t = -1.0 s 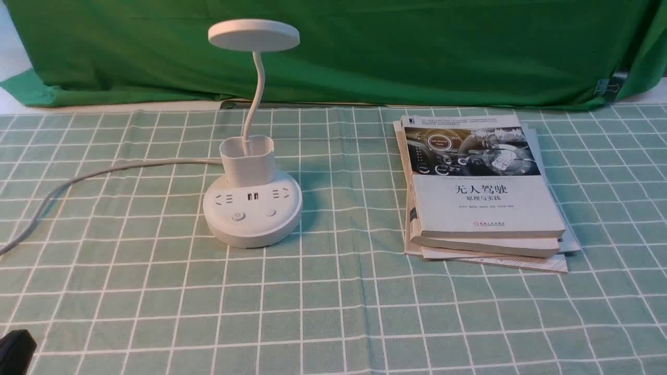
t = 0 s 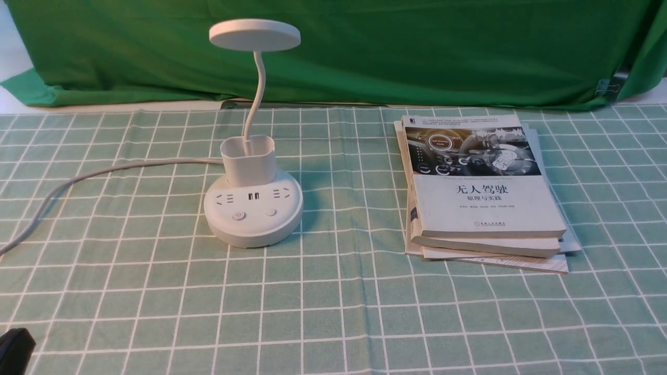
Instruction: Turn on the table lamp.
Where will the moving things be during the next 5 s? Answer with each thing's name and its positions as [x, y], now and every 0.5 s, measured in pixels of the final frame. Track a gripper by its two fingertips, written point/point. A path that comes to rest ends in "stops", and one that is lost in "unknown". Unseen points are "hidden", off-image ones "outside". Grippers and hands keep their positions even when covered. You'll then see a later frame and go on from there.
robot's left gripper: [15, 341]/[15, 341] outside outside [105, 170]/[105, 170] [276, 219]/[276, 219] [270, 204]/[270, 204] [271, 213]/[271, 214] [269, 224]/[269, 224] [244, 253]/[245, 253] [178, 239]/[178, 239] [74, 219]/[75, 219]

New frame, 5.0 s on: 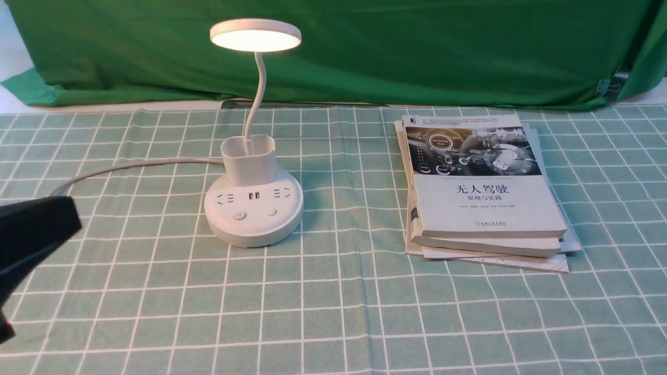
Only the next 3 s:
robot's left gripper: [74, 219]/[75, 219] outside [13, 338]/[14, 338] [14, 338]/[14, 338] [14, 338]/[14, 338] [14, 338]/[14, 338] [2, 337]/[4, 337]

